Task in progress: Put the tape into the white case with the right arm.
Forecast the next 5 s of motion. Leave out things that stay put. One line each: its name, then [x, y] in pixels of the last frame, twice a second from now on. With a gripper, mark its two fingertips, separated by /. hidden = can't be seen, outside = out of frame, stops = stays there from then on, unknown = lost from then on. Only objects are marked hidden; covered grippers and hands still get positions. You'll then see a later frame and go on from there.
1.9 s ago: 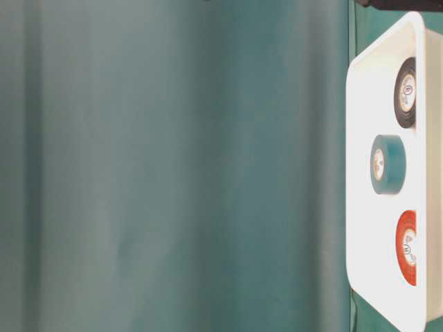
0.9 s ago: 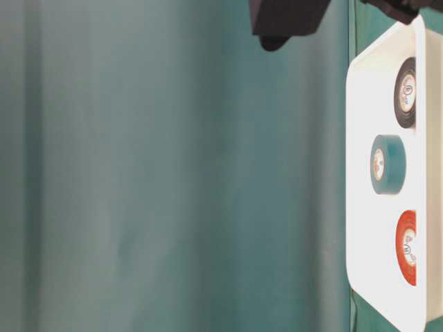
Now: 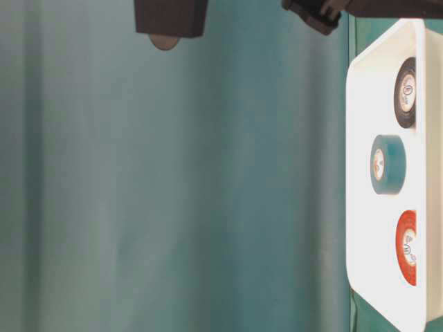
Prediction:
yellow tape roll: hidden hidden hidden [406, 169] [370, 168] [393, 171] [406, 174] stops
robot's right gripper: outside outside outside [385, 170]/[381, 168] [347, 164]/[345, 161] [351, 163]/[346, 157] [373, 146]/[356, 131] [362, 50]/[344, 48] outside outside outside

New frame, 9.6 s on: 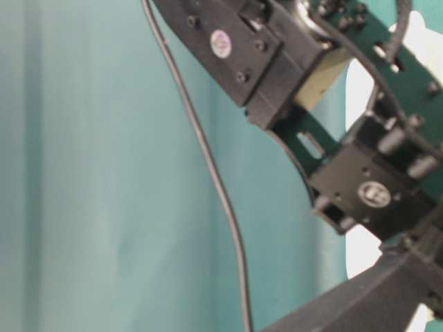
white tape roll: hidden hidden [422, 306] [383, 275] [340, 240] [336, 231] [373, 238] [384, 241] stops
robot's right gripper: outside outside outside [352, 265]/[349, 260] [326, 215]/[323, 210] [319, 223]/[317, 219] [325, 232]/[311, 205] [340, 183]/[325, 161] [350, 84]/[333, 71] outside outside

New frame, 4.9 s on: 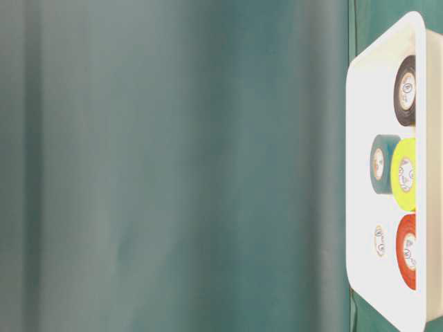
robot's right gripper: outside outside outside outside outside/[432, 90] outside outside outside outside outside [435, 248]/[428, 245]

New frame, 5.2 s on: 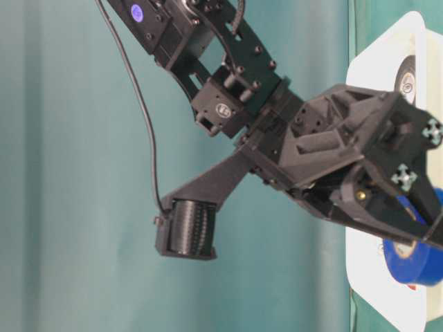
blue tape roll: [417, 237] [375, 212] [346, 192] [347, 147] [349, 114] [359, 105] [386, 105] stops
robot's right gripper: [436, 244]/[429, 241] [388, 223]/[383, 220] [353, 204]/[350, 201] [349, 164]/[346, 161] [355, 115]/[353, 112] [357, 114]/[353, 111] [369, 119]/[346, 99] [359, 55]/[337, 42] outside outside outside

